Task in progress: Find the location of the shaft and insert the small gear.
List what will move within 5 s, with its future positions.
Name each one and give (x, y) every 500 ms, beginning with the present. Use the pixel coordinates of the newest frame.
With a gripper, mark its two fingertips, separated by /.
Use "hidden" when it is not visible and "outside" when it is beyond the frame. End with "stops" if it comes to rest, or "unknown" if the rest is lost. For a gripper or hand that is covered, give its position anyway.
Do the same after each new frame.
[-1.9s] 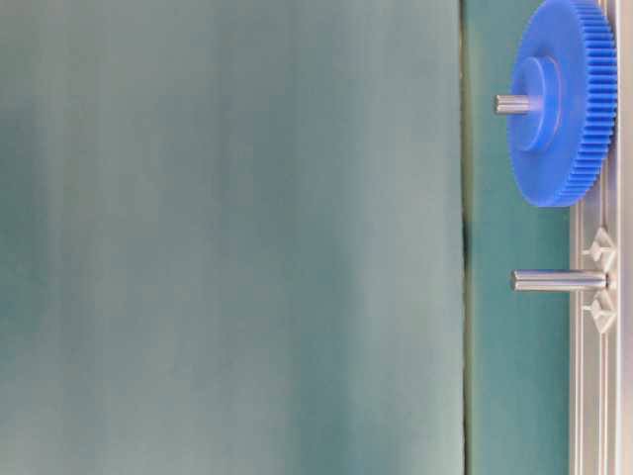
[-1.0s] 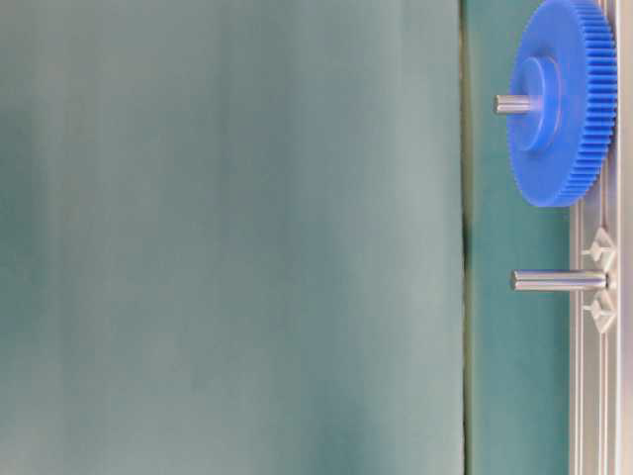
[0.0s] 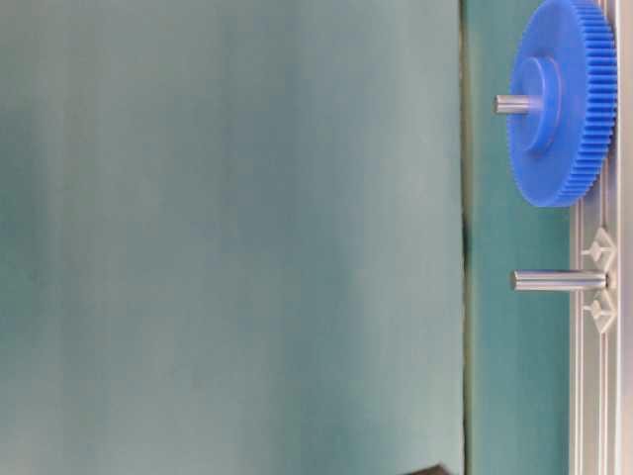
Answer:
robot's left gripper: outside (506, 445)/(509, 448) (568, 383)/(572, 385) (630, 358)/outside outside outside outside outside outside outside outside

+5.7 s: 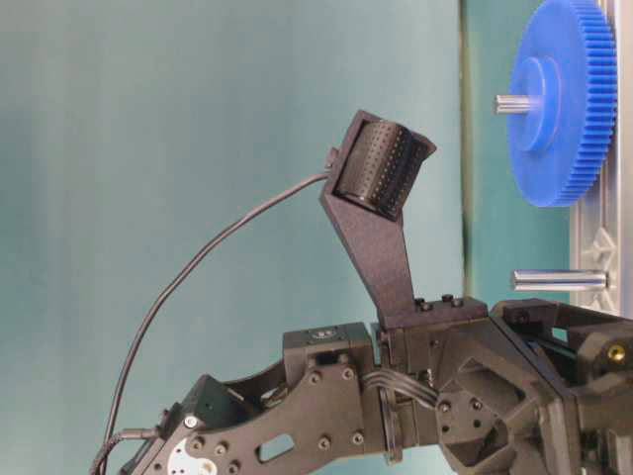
small blue gear: hidden hidden (593, 333) (487, 315) (357, 285) (387, 273) (450, 265) (503, 268) (517, 278) stops
robot's left gripper: outside outside (551, 317)/(610, 348) (375, 293)/(392, 319) (307, 269)/(314, 289) (334, 257)/(345, 269) (399, 249)/(421, 258) (455, 256)/(485, 265) (463, 267)/(494, 276) (470, 275)/(501, 284) (458, 262)/(487, 268)

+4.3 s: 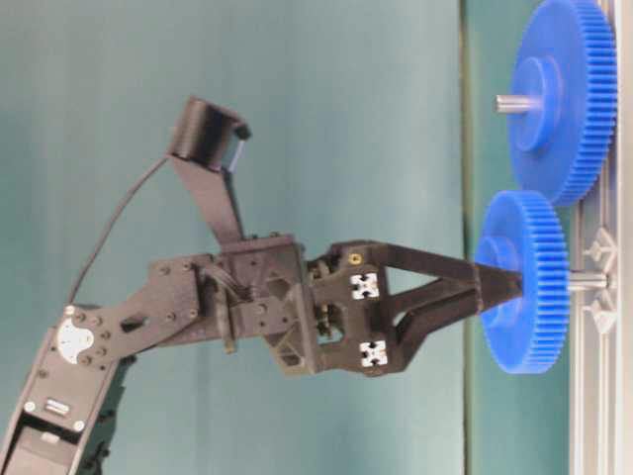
small blue gear: (523, 282) (519, 281) (522, 280) (536, 281) (546, 281) (556, 281) stops
robot's left gripper: (469, 275)/(500, 284) (461, 269)/(491, 277) (471, 269)/(511, 270) (469, 265)/(509, 263) (436, 255)/(471, 256) (429, 255)/(464, 257) (404, 255)/(433, 258) (382, 265)/(406, 271) stops

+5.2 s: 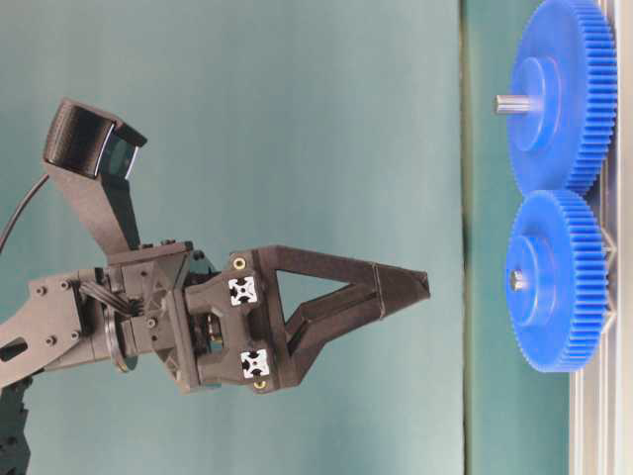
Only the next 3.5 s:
robot's left gripper: (382, 270)/(406, 279) (374, 270)/(396, 281) (374, 269)/(396, 280) (372, 264)/(395, 274) (372, 262)/(394, 271) (372, 263)/(394, 273) (372, 263)/(394, 273) (378, 265)/(401, 275)

